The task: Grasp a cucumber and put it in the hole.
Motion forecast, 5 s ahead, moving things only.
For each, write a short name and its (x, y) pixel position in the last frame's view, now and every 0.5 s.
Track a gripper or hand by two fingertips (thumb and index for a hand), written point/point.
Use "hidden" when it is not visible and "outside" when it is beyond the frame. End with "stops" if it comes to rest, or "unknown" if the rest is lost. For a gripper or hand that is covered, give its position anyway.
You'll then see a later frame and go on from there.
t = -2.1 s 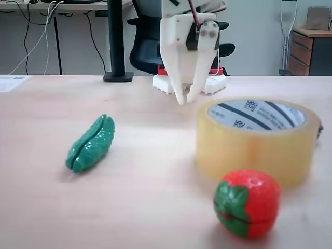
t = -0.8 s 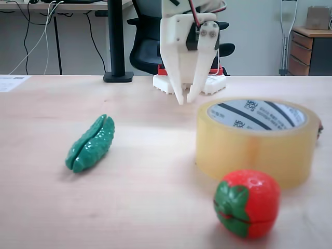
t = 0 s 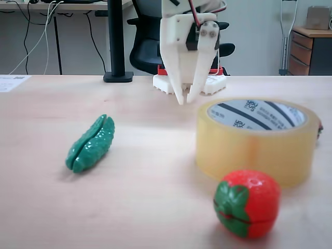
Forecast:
white robot gripper: (182, 104)/(189, 102) (182, 104)/(189, 102) (182, 104)/(189, 102) (182, 104)/(189, 102) (182, 104)/(189, 102) (182, 104)/(189, 102) (182, 104)/(189, 102) (182, 104)/(189, 102) (179, 102)/(188, 100) (138, 80)/(183, 81) (97, 57)/(178, 61)

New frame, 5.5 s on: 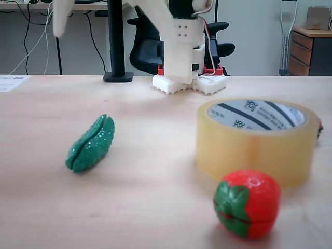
green toy cucumber: (91, 144) (91, 144) (91, 144) (91, 144) (88, 142) (80, 133) (84, 126) (82, 126) (83, 126) (85, 125) (91, 124)
white robot gripper: (58, 36)/(173, 43) (53, 91)/(172, 95) (46, 127)/(166, 123) (45, 145)/(149, 146) (50, 149)/(108, 161) (58, 151)/(81, 156) (52, 138)/(70, 141) (48, 110)/(94, 118) (55, 105)/(134, 118) (64, 122)/(129, 127) (73, 128)/(116, 131)

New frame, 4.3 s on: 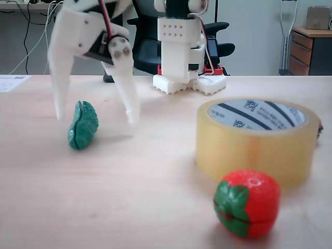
green toy cucumber: (83, 126) (89, 124) (95, 116) (103, 82) (111, 49) (127, 22) (177, 25) (228, 27) (256, 46) (251, 87) (247, 129)
white robot gripper: (60, 120)/(134, 125) (70, 126)/(121, 129) (79, 124)/(112, 127) (86, 91)/(117, 96) (94, 58)/(122, 65) (110, 33)/(137, 40) (162, 38)/(190, 41) (215, 42)/(243, 41) (246, 45)/(275, 42) outside outside

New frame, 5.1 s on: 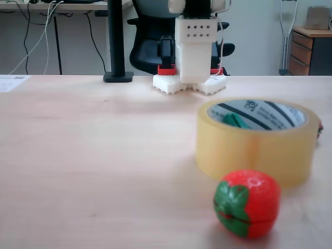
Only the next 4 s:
white robot gripper: outside outside (174, 42)/(241, 36) (175, 59)/(225, 55) (177, 88)/(199, 87) (178, 98)/(190, 97) (178, 103)/(186, 101) stops
human hand: outside outside outside outside outside outside (302, 110)/(254, 98) (308, 86)/(276, 72) outside

